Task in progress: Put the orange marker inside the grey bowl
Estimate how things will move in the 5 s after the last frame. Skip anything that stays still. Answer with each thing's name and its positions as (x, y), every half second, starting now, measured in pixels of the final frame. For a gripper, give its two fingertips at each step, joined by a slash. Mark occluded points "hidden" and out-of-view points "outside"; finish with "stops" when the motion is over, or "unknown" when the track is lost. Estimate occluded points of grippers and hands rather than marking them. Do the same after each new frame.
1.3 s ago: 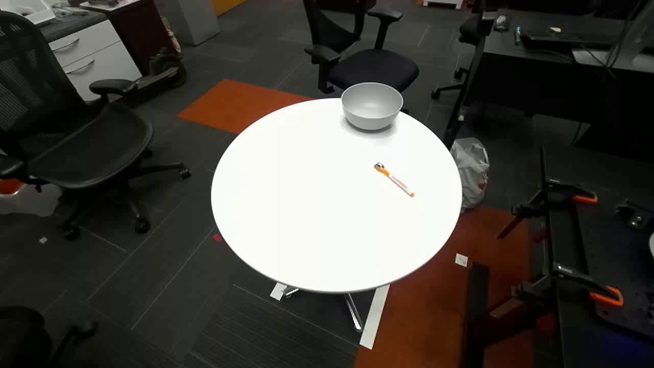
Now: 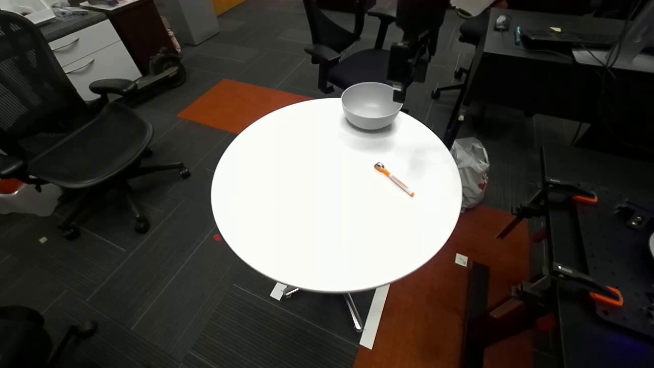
orange marker: (394, 180) (394, 180) (394, 180) (394, 180) (394, 180) (394, 180) (395, 176) (395, 173) (390, 138) (389, 95) (386, 64)
gripper: (418, 80)/(400, 98) (405, 115)/(382, 134) (400, 143)/(372, 159) (399, 156)/(368, 168) (403, 162)/(371, 175) (407, 163)/(376, 176) (393, 167)/(380, 172) (389, 161)/(383, 164) (382, 128)/(376, 131) (384, 80)/(378, 82) (380, 48)/(374, 50)

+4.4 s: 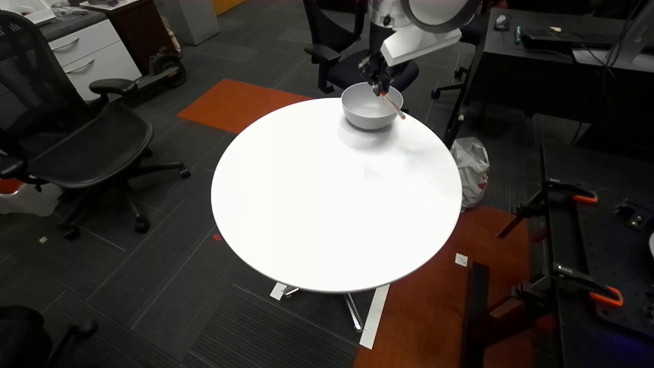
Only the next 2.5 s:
orange marker: (389, 103) (387, 64) (379, 80) (369, 101) (367, 112) (372, 114)
gripper: (384, 89)/(377, 92) (382, 50)/(376, 52) (367, 58)/(361, 60) (361, 78)/(356, 80) (366, 77)/(348, 84) (369, 72)/(342, 82)

